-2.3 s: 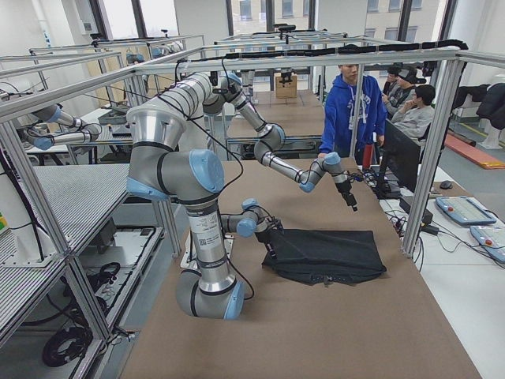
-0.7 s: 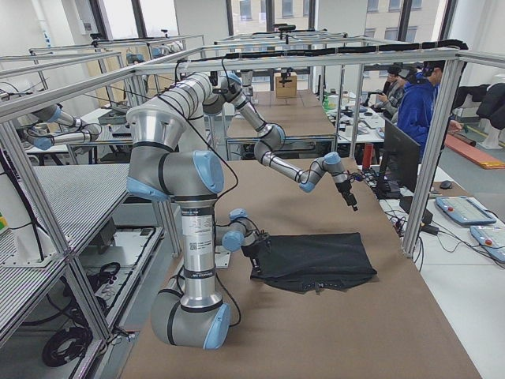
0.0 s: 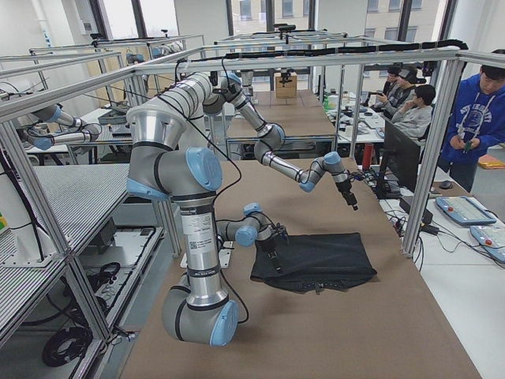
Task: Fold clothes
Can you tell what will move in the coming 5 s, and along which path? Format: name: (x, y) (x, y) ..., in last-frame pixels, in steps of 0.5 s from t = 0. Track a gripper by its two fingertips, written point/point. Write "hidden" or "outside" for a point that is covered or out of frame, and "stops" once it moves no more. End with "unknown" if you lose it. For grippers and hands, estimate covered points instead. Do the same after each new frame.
left gripper: (279, 272)/(281, 269) (301, 281)/(304, 278) (323, 290)/(325, 286) (334, 289)/(336, 285) (345, 288)/(346, 284) (339, 284)/(341, 280) (310, 278)/(313, 276) (266, 273)/(271, 273) (261, 276)/(266, 275) (256, 279)/(261, 277) (258, 282)/(263, 278)

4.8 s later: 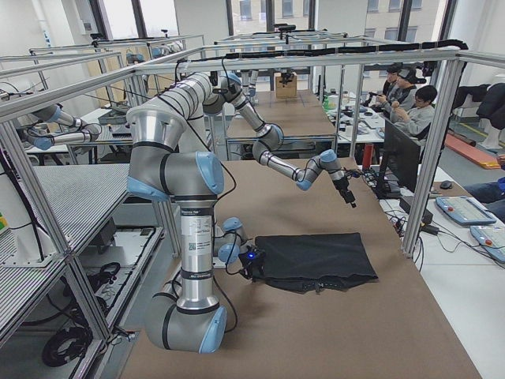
left gripper: (252, 281)/(258, 278) (263, 282)/(267, 278) (264, 280)/(266, 279) (264, 277)/(266, 276) (261, 273)/(263, 272) (259, 269)/(261, 267) (256, 264)/(258, 263) (257, 262)/(258, 261) (257, 260)/(259, 259) (257, 258)/(259, 257) (281, 257)/(282, 256)
right gripper: (353, 208)/(356, 206) (353, 208)/(356, 206) (353, 208)/(356, 207) (349, 209)/(352, 208) (320, 216)/(324, 215) (290, 223)/(296, 222) (261, 230)/(267, 230) (259, 227)/(264, 227) (257, 225)/(261, 225) (255, 223)/(258, 222) (279, 222)/(281, 222)

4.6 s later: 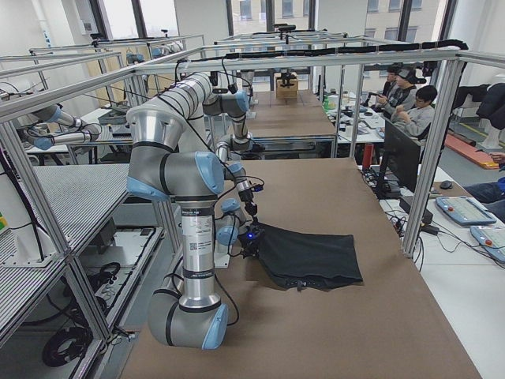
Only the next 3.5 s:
black shirt: (307, 257) (313, 257) (318, 257) (324, 257) (327, 257) (329, 257) stops
left gripper: (257, 258)/(259, 257) (284, 257)/(285, 256) (310, 256)/(312, 254) (335, 257)/(337, 255) (351, 273)/(353, 271) (367, 289)/(370, 286) (394, 325)/(400, 323) (431, 377)/(444, 377)
right gripper: (255, 223)/(257, 222) (282, 222)/(284, 222) (309, 222)/(311, 221) (333, 221)/(336, 220) (343, 213)/(345, 212) (352, 205)/(355, 203) (350, 184)/(353, 181) (337, 148)/(341, 147)

